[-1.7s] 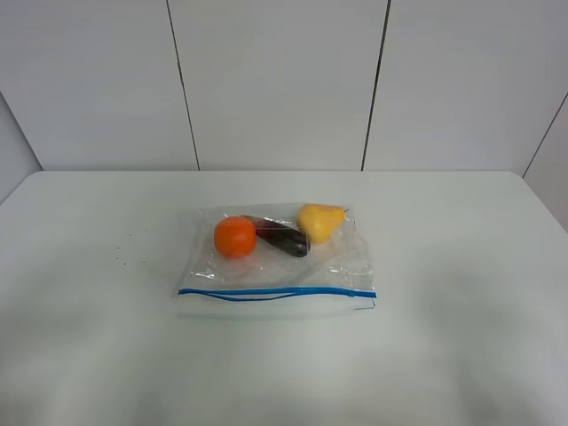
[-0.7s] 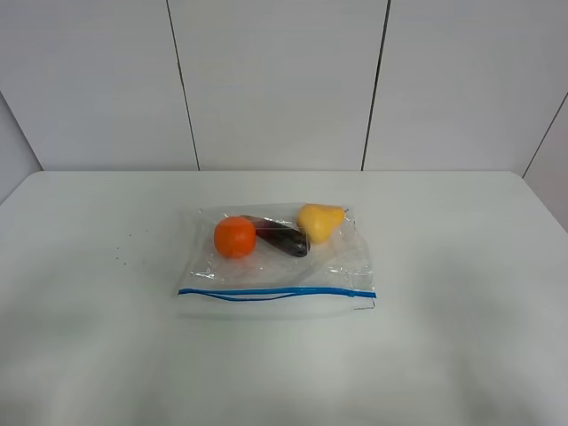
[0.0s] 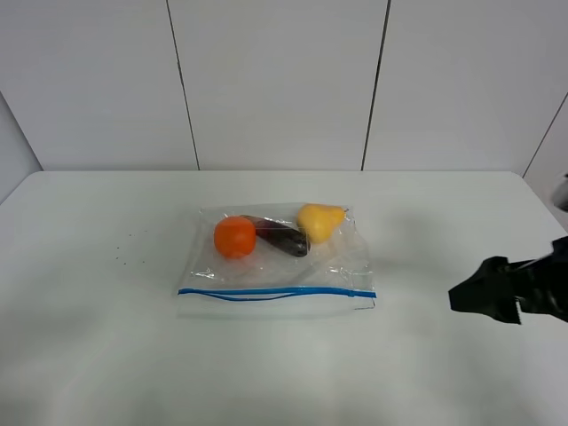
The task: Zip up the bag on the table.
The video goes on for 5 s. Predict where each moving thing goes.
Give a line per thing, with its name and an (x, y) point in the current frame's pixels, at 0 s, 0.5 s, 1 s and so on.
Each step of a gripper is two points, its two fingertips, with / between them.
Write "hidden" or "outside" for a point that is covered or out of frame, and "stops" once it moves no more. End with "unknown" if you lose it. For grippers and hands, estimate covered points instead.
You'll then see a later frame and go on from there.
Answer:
right gripper: (450, 298)/(470, 307) (430, 276)/(446, 294) (410, 253)/(421, 281) (394, 255)/(407, 284) (384, 259)/(399, 287) (371, 252)/(387, 280) (352, 255)/(370, 281) (336, 262)/(354, 285) (341, 270)/(350, 280) (345, 275)/(348, 280) (346, 278)/(349, 282)

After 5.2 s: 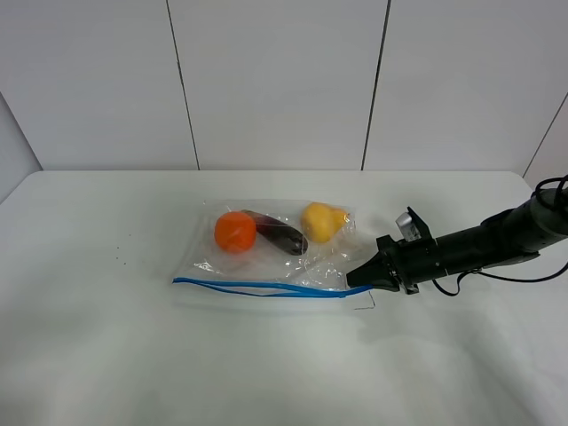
clear zip bag with blue zipper: (275, 248) (274, 244) (276, 234) (280, 236) stops
orange: (235, 232) (235, 232) (242, 223) (247, 225) (247, 226) (247, 226) hidden (247, 226) stops
purple eggplant: (277, 233) (278, 235) (285, 241) (289, 246) (290, 247) (290, 247) hidden (290, 248) stops
yellow pear: (323, 222) (326, 226) (337, 241) (343, 249) (343, 250) (343, 251) (343, 251) (343, 251) (343, 251) hidden hidden
left gripper: outside outside outside outside outside (64, 124)/(107, 214) (194, 171)/(215, 244) (307, 219)/(308, 275) (345, 231)/(342, 279) (346, 228)/(344, 270) (346, 233)/(344, 265)
right gripper: (347, 279)/(350, 283) (344, 265)/(347, 270) (348, 238)/(350, 244) (351, 234)/(353, 240) stops

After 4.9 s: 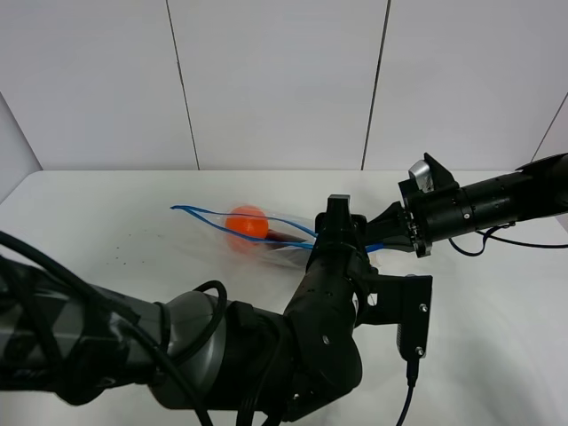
orange: (247, 227) (247, 228) (247, 228) (246, 228) (246, 228) (246, 229) (244, 232) stops
left gripper: (346, 231)/(344, 267) (345, 239)/(344, 260) (344, 248)/(344, 253) (342, 248)/(342, 251) (342, 248)/(342, 251) (340, 249)/(340, 252) (315, 249)/(315, 253) (281, 249)/(281, 252) (241, 247)/(241, 251) (210, 240)/(210, 243) (193, 234)/(193, 237)

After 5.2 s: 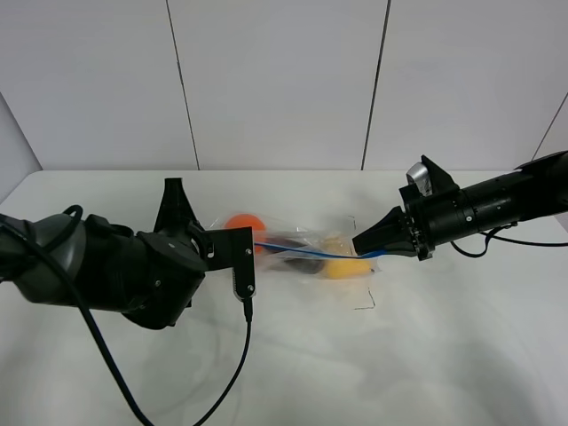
left gripper: (190, 233)/(190, 236) (180, 231)/(180, 234) (174, 230)/(174, 233) (173, 226)/(174, 238) (171, 218)/(175, 248) (165, 212)/(173, 252) (154, 203)/(172, 241) (119, 202)/(134, 245) (77, 205)/(85, 255) (54, 206)/(58, 260) (19, 208)/(31, 260)

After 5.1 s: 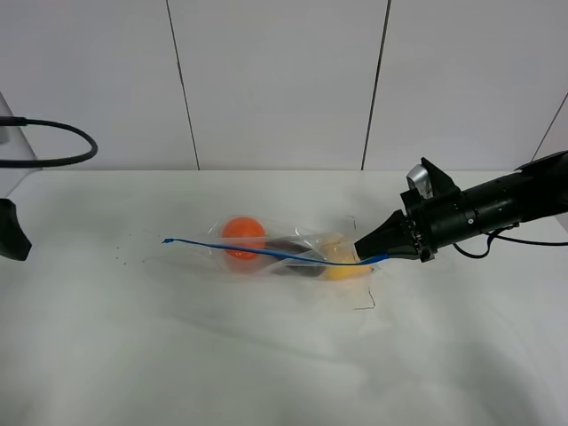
clear zip bag with blue zipper: (278, 248) (278, 248) (278, 248) (278, 248) (278, 248) (278, 248) (278, 248) (278, 248) (277, 253) (277, 261) (278, 281)
yellow pear: (346, 258) (346, 258) (346, 258) (346, 258) (346, 258) (346, 258) (346, 258) (346, 258) (343, 260) (343, 264) (343, 269)
right gripper: (355, 248)/(359, 255) (355, 248)/(359, 255) (355, 248)/(359, 255) (355, 248)/(359, 255) (355, 248)/(359, 255) (355, 248)/(359, 255) (355, 248)/(359, 255) (355, 248)/(359, 255) (352, 246)/(367, 263) (351, 248)/(378, 275) (357, 251)/(385, 276)

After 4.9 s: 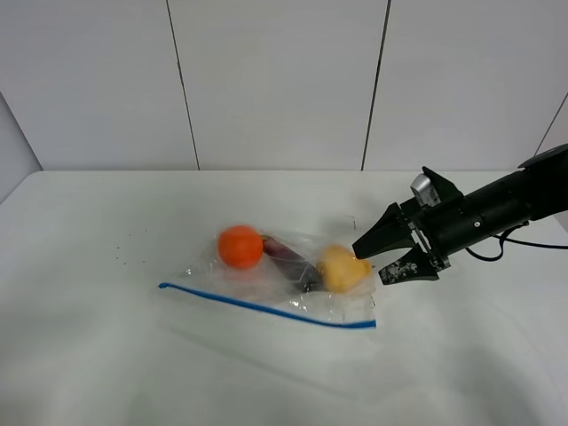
clear zip bag with blue zipper: (278, 279) (278, 291) stops
right gripper: (354, 251)/(381, 278) (375, 250)/(413, 267) (448, 250)/(506, 251) (498, 244)/(527, 239) (512, 250)/(538, 256) outside outside outside outside outside outside

